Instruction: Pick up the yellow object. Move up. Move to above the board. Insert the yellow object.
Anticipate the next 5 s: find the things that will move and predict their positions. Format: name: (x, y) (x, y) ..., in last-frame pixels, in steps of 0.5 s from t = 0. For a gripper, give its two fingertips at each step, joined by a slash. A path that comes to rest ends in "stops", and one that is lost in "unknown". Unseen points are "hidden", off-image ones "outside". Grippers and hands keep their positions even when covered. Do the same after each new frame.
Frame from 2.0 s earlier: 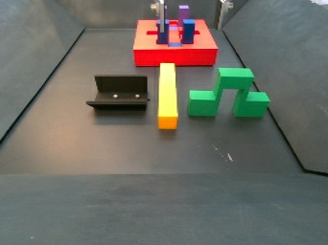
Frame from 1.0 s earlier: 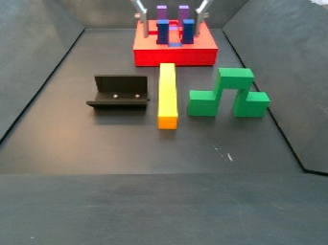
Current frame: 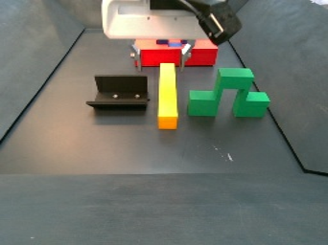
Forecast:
long yellow bar: (168, 94) (168, 94) (168, 94) (168, 94) (168, 94) (168, 94) (172, 95) (172, 93) (172, 92) (173, 82) (176, 38)
gripper: (140, 68)/(178, 68) (142, 79)/(179, 79) (144, 87)/(180, 87) (147, 91)/(182, 90) (149, 92)/(184, 91) (151, 93)/(185, 92) (162, 94)/(177, 94) (162, 93)/(177, 92) (162, 92)/(177, 92) (162, 83)/(177, 83) (163, 41)/(181, 41)

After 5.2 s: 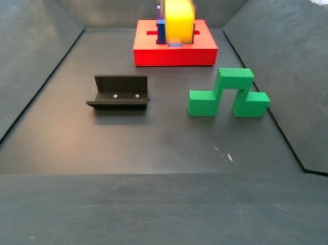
long yellow bar: (177, 13) hidden hidden hidden hidden hidden hidden (169, 2) (172, 6) (175, 9) (176, 12)
gripper: (163, 13)/(183, 13) outside outside outside outside outside outside outside/(174, 0) (164, 7)/(176, 7) (167, 10)/(180, 10) (168, 12)/(180, 12)

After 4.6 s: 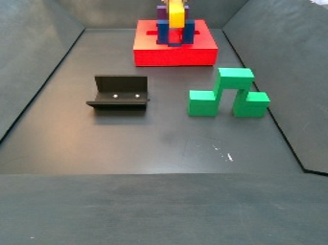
long yellow bar: (176, 10) (176, 12) (177, 11) (176, 13) (175, 15) (175, 19) (174, 23) (174, 28) stops
gripper: (168, 11)/(180, 10) (168, 13)/(180, 12) (168, 12)/(181, 11) (168, 13)/(180, 12) (167, 15)/(179, 14) (167, 20)/(179, 19) (167, 24)/(178, 23) (167, 30)/(178, 28) stops

